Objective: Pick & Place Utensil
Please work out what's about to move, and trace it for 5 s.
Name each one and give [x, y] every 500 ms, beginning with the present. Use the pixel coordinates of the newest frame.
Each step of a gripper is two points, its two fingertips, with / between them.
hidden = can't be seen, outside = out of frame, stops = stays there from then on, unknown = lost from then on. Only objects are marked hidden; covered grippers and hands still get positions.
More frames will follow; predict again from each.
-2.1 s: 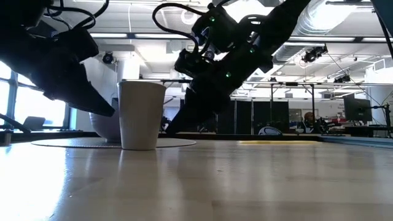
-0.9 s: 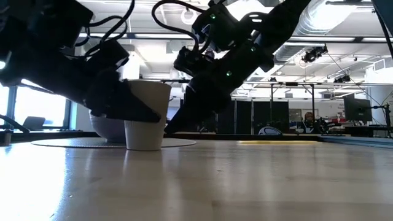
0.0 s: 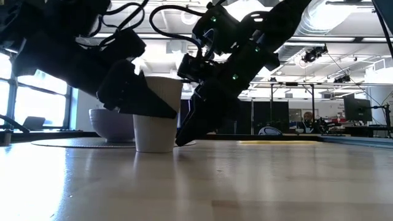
white ribbed cup: [156, 114] [163, 113] [164, 107] [171, 89] [176, 65] [174, 80] [166, 96] [162, 113] [164, 118] [168, 121] [168, 122]
robot's left gripper: [166, 115]/[175, 119] [173, 104]/[182, 106] [174, 104]/[179, 102] [186, 74]/[189, 69] [180, 66]/[184, 61] [176, 78]/[182, 74] [171, 93]/[170, 89] [169, 109]/[164, 106] [173, 113]/[168, 112] [174, 118]/[170, 117] [176, 120]/[171, 121]
robot's right gripper: [178, 142]/[177, 136] [192, 147]/[188, 140] [194, 129]/[191, 123] [215, 127]/[211, 118] [236, 131]/[233, 119] [222, 113]/[225, 106] [217, 112]/[224, 108] [212, 110]/[222, 111] [207, 106]/[220, 110] stops

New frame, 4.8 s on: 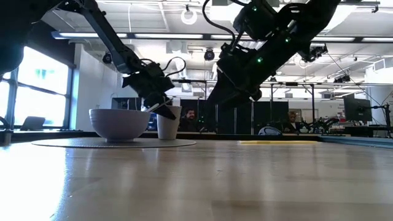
robot's left gripper: [178, 119]/[173, 119] [172, 118]/[167, 117] [165, 123]/[160, 123] [157, 123]/[152, 123] [148, 124]/[145, 124] [152, 120]/[152, 120] [157, 120]/[157, 120] [154, 121]/[154, 121] [143, 91]/[143, 91] [138, 63]/[138, 62] [120, 39]/[120, 39]
robot's right gripper: [206, 105]/[218, 110] [205, 105]/[218, 110] [205, 105]/[218, 110] [206, 107]/[219, 112] [209, 110]/[221, 115] [209, 110]/[221, 115] [209, 110]/[220, 115] [212, 114]/[223, 117] [242, 115]/[244, 114] [258, 139]/[255, 136] [259, 143]/[255, 140]

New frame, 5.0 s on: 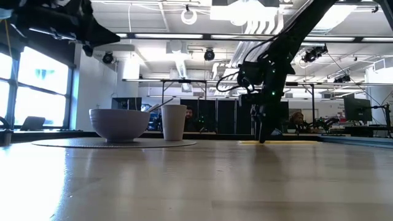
yellow straw: [279, 142] [284, 142] [281, 141] [266, 128] [205, 84] [173, 84] [171, 96] stops
robot's right gripper: [259, 143]/[255, 140] [264, 144]/[263, 144] [260, 144]/[260, 144] [238, 126]/[238, 126] [185, 49]/[185, 49] [175, 47]/[175, 47] [169, 66]/[173, 68] [197, 57]/[201, 59] [250, 32]/[250, 34] [280, 63]/[280, 65] [301, 119]/[300, 119]

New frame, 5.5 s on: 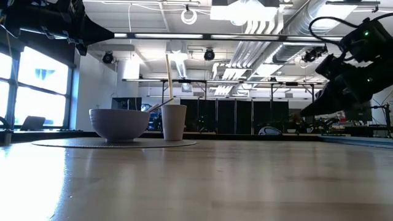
robot's left gripper: [114, 37]/[114, 36] [114, 37]/[114, 36] [114, 37]/[114, 36] [114, 37]/[114, 36] [115, 37]/[115, 37] [112, 32]/[112, 32] [103, 54]/[103, 54] [101, 45]/[101, 45] [104, 39]/[104, 39] [96, 55]/[96, 55] [93, 54]/[93, 54]
robot's right gripper: [300, 115]/[299, 116] [306, 86]/[304, 88] [306, 55]/[304, 56] [305, 55]/[303, 57] stops

